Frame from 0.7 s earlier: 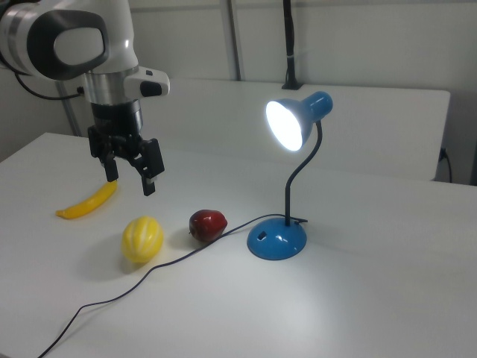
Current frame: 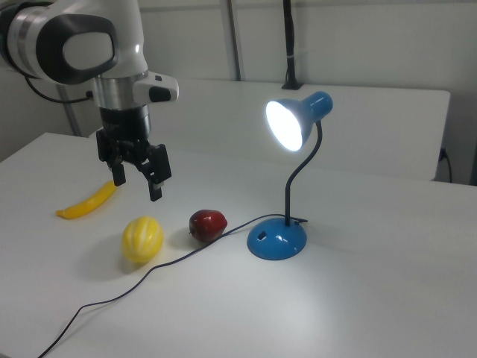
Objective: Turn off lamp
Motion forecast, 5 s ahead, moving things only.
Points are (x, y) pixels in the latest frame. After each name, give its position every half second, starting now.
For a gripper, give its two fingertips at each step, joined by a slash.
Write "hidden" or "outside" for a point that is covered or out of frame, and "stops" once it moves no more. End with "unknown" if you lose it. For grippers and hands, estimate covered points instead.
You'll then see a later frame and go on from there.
gripper: (156, 198)/(123, 185) (158, 199)/(125, 185) (178, 200)/(152, 189) (185, 201)/(184, 201) (238, 226)/(238, 226) (257, 237)/(257, 237) (261, 232)/(261, 232) (261, 232)/(261, 232) (261, 235)/(261, 234) (259, 237)/(258, 237) (257, 238)/(257, 238)

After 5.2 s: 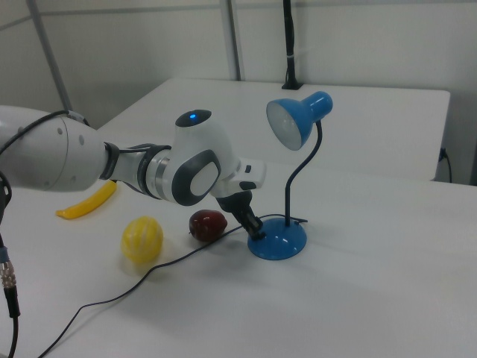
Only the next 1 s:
gripper: (257, 238)/(256, 238) (243, 226)/(243, 226) (191, 199)/(188, 197)

